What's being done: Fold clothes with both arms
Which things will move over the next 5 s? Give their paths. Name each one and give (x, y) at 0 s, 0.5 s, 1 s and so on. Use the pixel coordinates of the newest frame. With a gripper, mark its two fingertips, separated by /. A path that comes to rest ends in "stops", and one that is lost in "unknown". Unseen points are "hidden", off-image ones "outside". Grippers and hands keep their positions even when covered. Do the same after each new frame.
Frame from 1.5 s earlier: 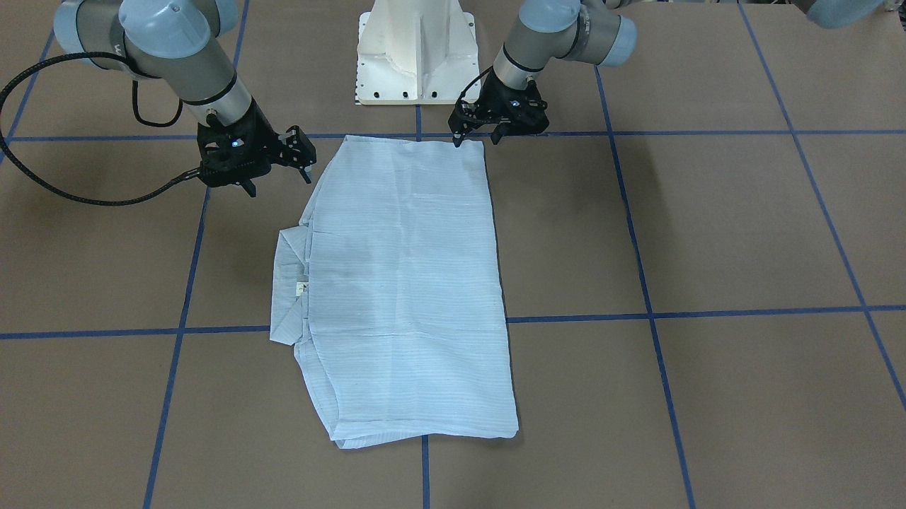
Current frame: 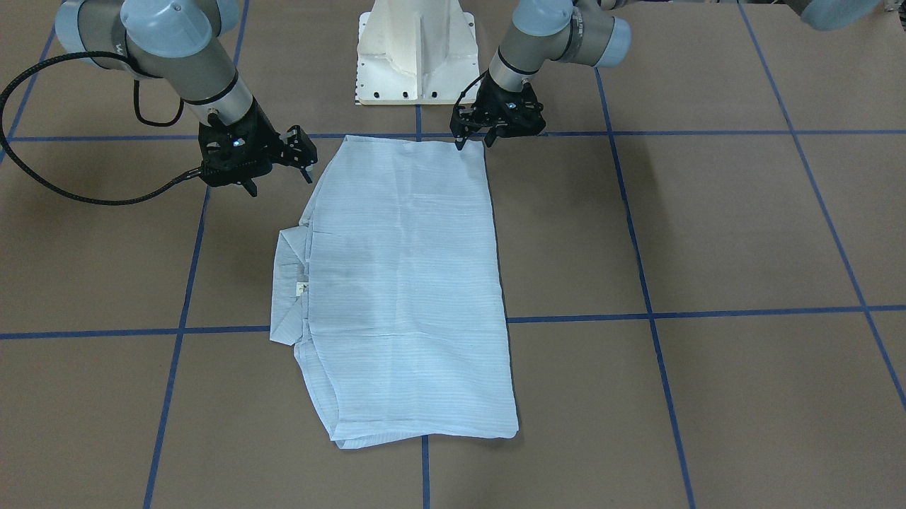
robot's left gripper: (484, 146)/(457, 149) (484, 147)/(457, 150) (481, 149)/(458, 151) (477, 150)/(457, 152) (471, 152)/(463, 153) stops
robot's right gripper: (308, 181)/(257, 194) (308, 180)/(257, 193) (307, 180)/(257, 193) (307, 181)/(256, 193) (307, 180)/(256, 193) (313, 176)/(263, 188) (348, 157)/(303, 157) (366, 140)/(326, 128) (378, 145)/(340, 129) stops

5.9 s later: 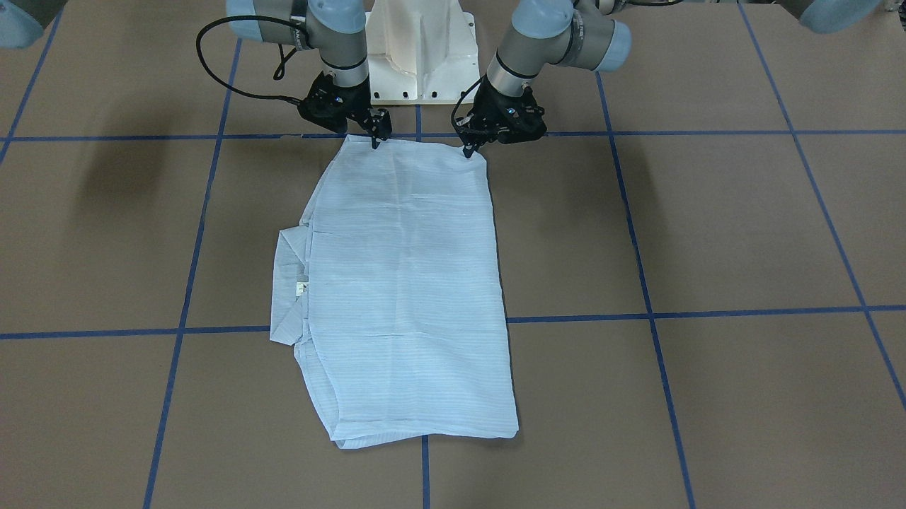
robot's right gripper: (374, 147)/(337, 131) (373, 148)/(336, 132) (373, 148)/(337, 133) (371, 148)/(341, 135) (370, 148)/(344, 137) (368, 147)/(351, 140) (367, 146)/(358, 142) (371, 147)/(359, 143) (387, 156)/(354, 139) stops

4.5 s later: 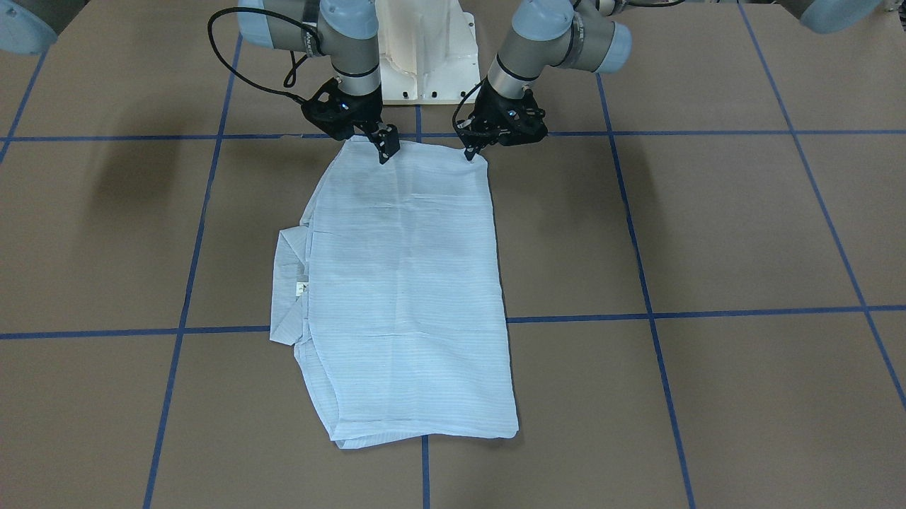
robot's right gripper: (382, 162)/(350, 140) (381, 160)/(350, 137) (380, 159)/(348, 136) (379, 158)/(349, 136) (378, 158)/(350, 138) (378, 156)/(355, 140) (378, 157)/(355, 140) (374, 154)/(361, 145) stops

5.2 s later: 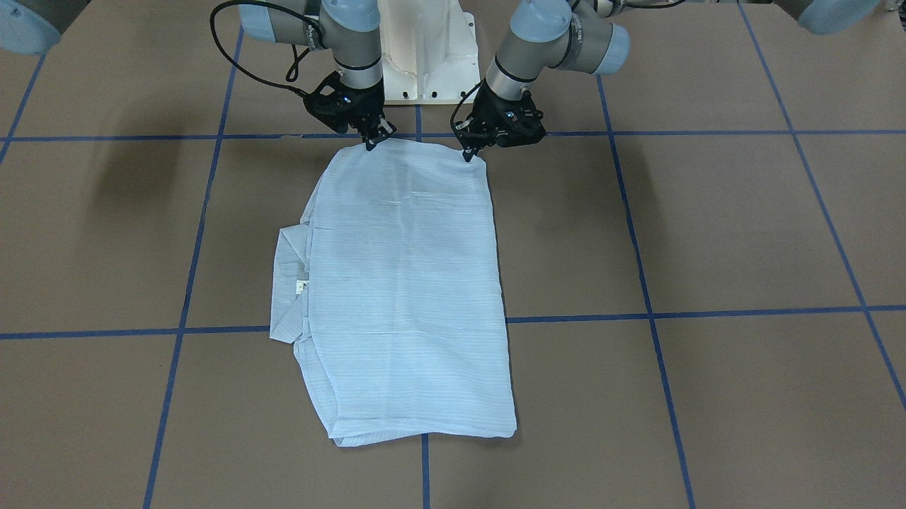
light blue shirt: (399, 294) (399, 294) (403, 265) (406, 233) (410, 203) (412, 183) (415, 164) (419, 185) (423, 206) (428, 226) (431, 235)
robot's left gripper: (466, 161)/(466, 161) (464, 156)/(463, 156) (460, 136)/(459, 136) (456, 96)/(456, 96) (467, 41)/(467, 41) (469, 6)/(468, 6) (482, 39)/(482, 39) (504, 115)/(503, 115) (516, 176)/(516, 176) (520, 241)/(519, 241) (532, 263)/(531, 263)
robot's right gripper: (369, 150)/(368, 149) (369, 147)/(367, 146) (367, 135)/(366, 134) (369, 104)/(367, 104) (364, 60)/(363, 59) (362, 32)/(361, 31) (361, 69)/(360, 68) (374, 137)/(372, 137) (395, 207)/(393, 207) (398, 250)/(397, 249) (413, 286)/(411, 285)

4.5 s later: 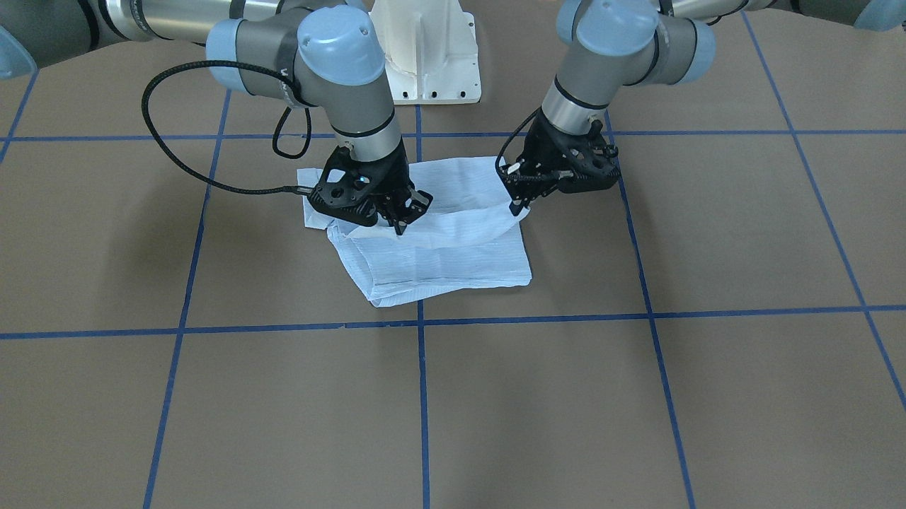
light blue shirt: (428, 226) (431, 235) (434, 244) stops
robot's left gripper: (520, 241)/(519, 241) (532, 263)/(531, 263) (542, 261)/(523, 265) (577, 252)/(533, 260) (671, 253)/(623, 257) (864, 260)/(801, 256) outside outside outside outside outside
robot's right gripper: (398, 249)/(396, 249) (413, 286)/(411, 285) (421, 297)/(401, 289) (433, 299)/(381, 284) (325, 311)/(264, 306) (85, 326)/(7, 339) outside outside outside outside outside

